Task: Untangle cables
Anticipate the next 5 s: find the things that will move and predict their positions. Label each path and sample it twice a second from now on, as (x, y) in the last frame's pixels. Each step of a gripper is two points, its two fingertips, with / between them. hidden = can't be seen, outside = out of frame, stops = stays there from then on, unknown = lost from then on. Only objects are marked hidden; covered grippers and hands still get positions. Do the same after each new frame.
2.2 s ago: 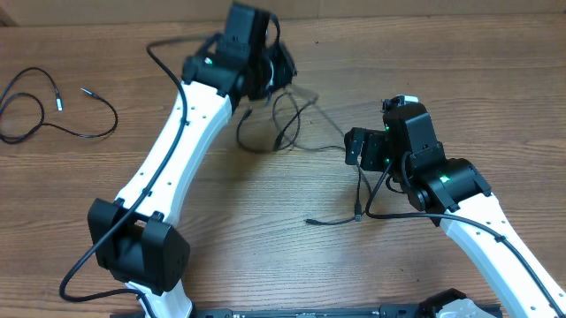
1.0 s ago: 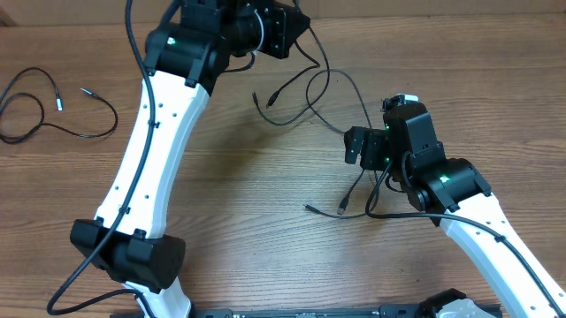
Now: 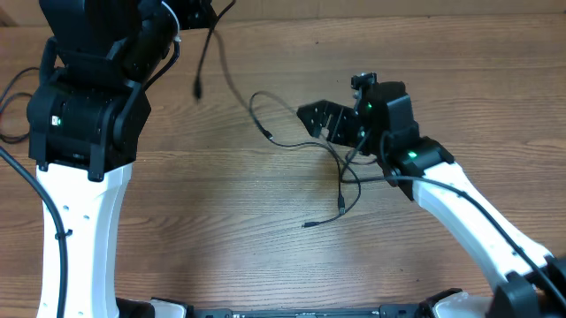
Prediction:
black cable with slim plugs: (225, 62) (226, 60) (226, 59) (233, 65) (224, 58) (211, 46) (197, 34) (194, 66) (183, 89) (176, 93) (175, 93)
black USB cable: (318, 159) (310, 160) (308, 159) (330, 164) (345, 167) (356, 169) (367, 172) stops
robot's left gripper: outside outside outside outside (123, 14)/(124, 14) outside outside (149, 33)/(149, 33) (194, 74)/(196, 72) (171, 69)/(205, 46) (182, 70)/(227, 45)
robot's right gripper: (302, 111)/(333, 120) (255, 143)/(284, 140) (250, 147)/(279, 130) (301, 132)/(301, 132) (379, 136)/(379, 136) (372, 143)/(380, 144) (354, 141)/(390, 148) (352, 141)/(390, 149) (352, 141)/(390, 148) (352, 141)/(390, 149) (360, 137)/(401, 143)

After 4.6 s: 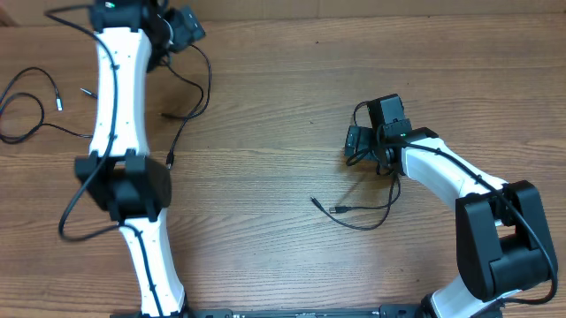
black USB cable: (370, 172) (370, 172) (370, 172) (370, 172) (370, 172) (336, 147) (276, 127) (142, 150) (99, 174) (74, 200) (74, 207)
robot's left gripper: (162, 57)/(198, 32) (208, 71)/(255, 50) (323, 111)/(371, 105) (375, 180)/(416, 186) (374, 169)/(408, 175) (365, 177)/(365, 177) (274, 105)/(274, 105) (91, 68)/(91, 68) (43, 143)/(44, 142) outside outside
robot's right gripper: (352, 141)/(390, 148) (373, 118)/(418, 127) (503, 139)/(539, 184) (504, 145)/(540, 190) (504, 146)/(540, 191) (500, 146)/(536, 191) (481, 147)/(517, 189) (458, 147)/(487, 182) (458, 147)/(485, 181) (456, 144)/(482, 178) (454, 144)/(480, 178)

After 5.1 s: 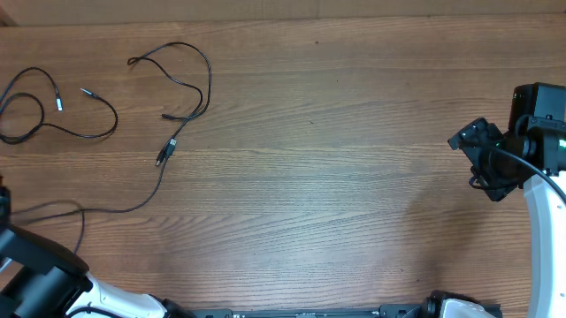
black USB cable: (75, 208) (75, 208) (75, 209) (75, 210) (75, 210) (75, 210) (75, 211) (73, 216) (60, 226) (54, 229) (53, 231)
robot's left gripper: (7, 226)/(8, 214) (31, 226)/(35, 182) (98, 166)/(114, 125) (173, 141)/(184, 133) (164, 185)/(170, 179) (153, 176)/(172, 171) (160, 180)/(171, 175) (156, 187)/(157, 187) (129, 219)/(129, 219) (95, 219)/(115, 188) (106, 113)/(136, 87)

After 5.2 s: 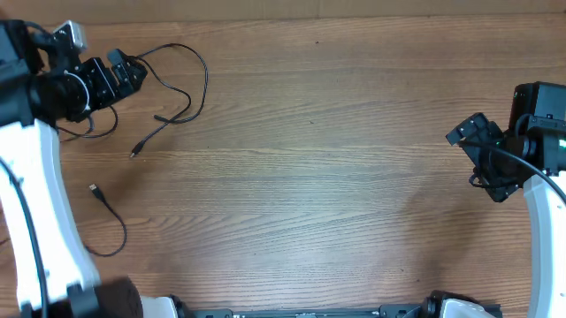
robot's left gripper: (108, 93)/(146, 72) (103, 119)/(154, 112) (149, 163)/(197, 173) (158, 181)/(206, 194) (158, 182)/(206, 194) (159, 182)/(207, 195) (150, 187)/(200, 195) (133, 190)/(186, 192) (135, 201)/(189, 203) (145, 241)/(204, 253) (164, 197)/(214, 212)

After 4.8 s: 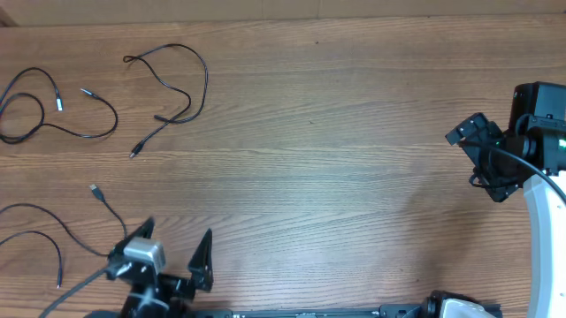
robot's left gripper: (156, 220)/(209, 231) (174, 188)/(220, 197) (157, 185)/(204, 186) (156, 186)/(204, 188) (146, 188)/(194, 186) stops
robot's right gripper: (452, 139)/(482, 178) (452, 139)/(482, 178) (452, 139)/(482, 178) (452, 139)/(482, 178) (452, 138)/(482, 178) (452, 139)/(482, 178) (443, 144)/(476, 182) (438, 178)/(479, 196) (421, 185)/(466, 196) (428, 169)/(473, 178) (439, 169)/(482, 180)

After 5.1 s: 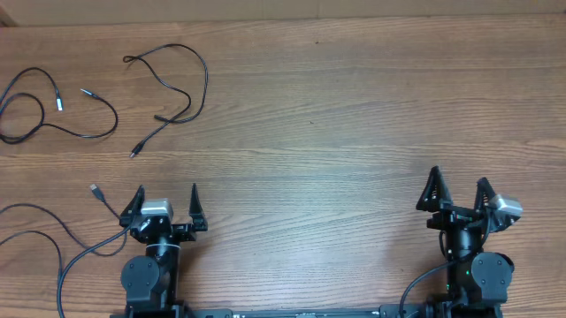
robot's right gripper: (437, 169)/(479, 179) (438, 171)/(480, 182) (429, 173)/(474, 179) stops

